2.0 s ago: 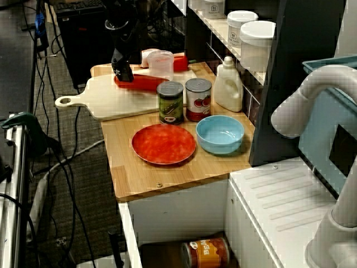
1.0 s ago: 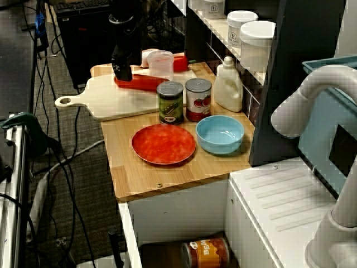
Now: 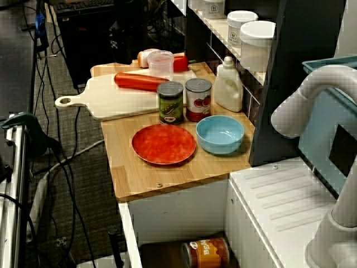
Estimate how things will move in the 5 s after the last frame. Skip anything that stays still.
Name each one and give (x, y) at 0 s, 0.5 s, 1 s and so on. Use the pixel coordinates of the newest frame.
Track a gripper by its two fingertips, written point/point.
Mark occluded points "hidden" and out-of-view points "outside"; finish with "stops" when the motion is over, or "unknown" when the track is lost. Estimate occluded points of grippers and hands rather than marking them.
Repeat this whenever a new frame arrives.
black robot gripper: (124, 63)/(136, 49) (115, 54)/(130, 39) (96, 52)/(113, 35) (85, 64)/(104, 44) (88, 87)/(110, 66) (113, 111)/(131, 85) (148, 125)/(161, 96) (182, 127)/(193, 98) (203, 122)/(214, 94) (209, 114)/(221, 89) (202, 121)/(215, 96)

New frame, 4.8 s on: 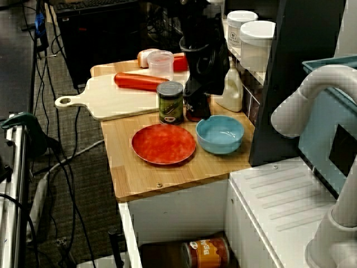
black robot gripper: (204, 118)/(216, 94) (200, 125)/(212, 100) (196, 132)/(208, 106) (197, 139)/(209, 114) (196, 144)/(208, 119) (188, 153)/(201, 127) (187, 153)/(200, 128) (187, 154)/(200, 128) (186, 152)/(199, 127) (190, 149)/(202, 125) (195, 145)/(207, 120)

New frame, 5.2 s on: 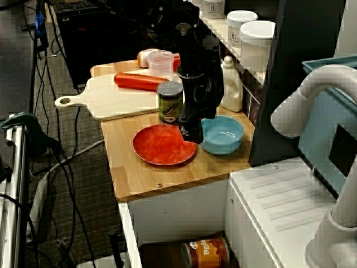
light blue bowl: (220, 135) (220, 135) (220, 135) (220, 135) (220, 135) (217, 134) (206, 131) (204, 126) (204, 118) (199, 112) (185, 116)
red plate: (165, 145) (165, 145) (165, 145) (165, 145) (165, 145) (163, 145) (155, 145) (150, 146) stops
black robot gripper: (197, 143)/(210, 118) (207, 141)/(219, 116) (210, 147)/(221, 121) (210, 155)/(222, 128) (208, 165)/(221, 135) (205, 161)/(214, 142) (200, 157)/(204, 147) (199, 152)/(203, 142) (200, 142)/(203, 133) (193, 135)/(196, 125) (173, 140)/(177, 130)

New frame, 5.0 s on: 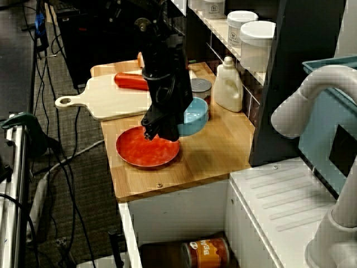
light blue bowl: (185, 116) (167, 127) (158, 147) (165, 164) (176, 183) (186, 212) (193, 243) (199, 267) hidden hidden hidden
black robot gripper: (173, 140)/(177, 130) (152, 152)/(157, 140) (138, 174)/(145, 161) (143, 191)/(151, 177) (152, 212)/(160, 197) (163, 233)/(175, 216) (175, 248)/(191, 229) (179, 258)/(202, 235) (163, 244)/(192, 215) (162, 220)/(189, 191) (163, 201)/(188, 173)

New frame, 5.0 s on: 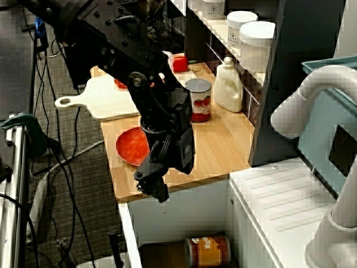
black robot gripper: (163, 201)/(188, 173) (162, 190)/(185, 164) (162, 166)/(182, 140) (163, 149)/(180, 124) (165, 131)/(178, 108) (166, 123)/(180, 100) (166, 112)/(178, 90) (164, 102)/(176, 81) (168, 80)/(179, 60) (170, 72)/(180, 54) (171, 68)/(180, 50)

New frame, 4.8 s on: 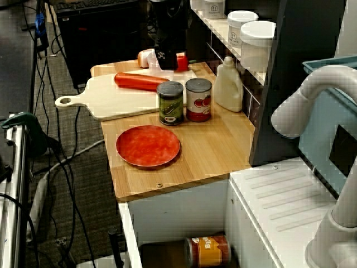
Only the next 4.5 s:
black robot gripper: (171, 70)/(181, 52) (172, 66)/(180, 48) (171, 64)/(179, 47) (170, 63)/(179, 46) (170, 63)/(178, 46) (170, 63)/(179, 46) (171, 65)/(180, 48) (173, 67)/(182, 50) (173, 71)/(183, 52) (174, 73)/(184, 55)

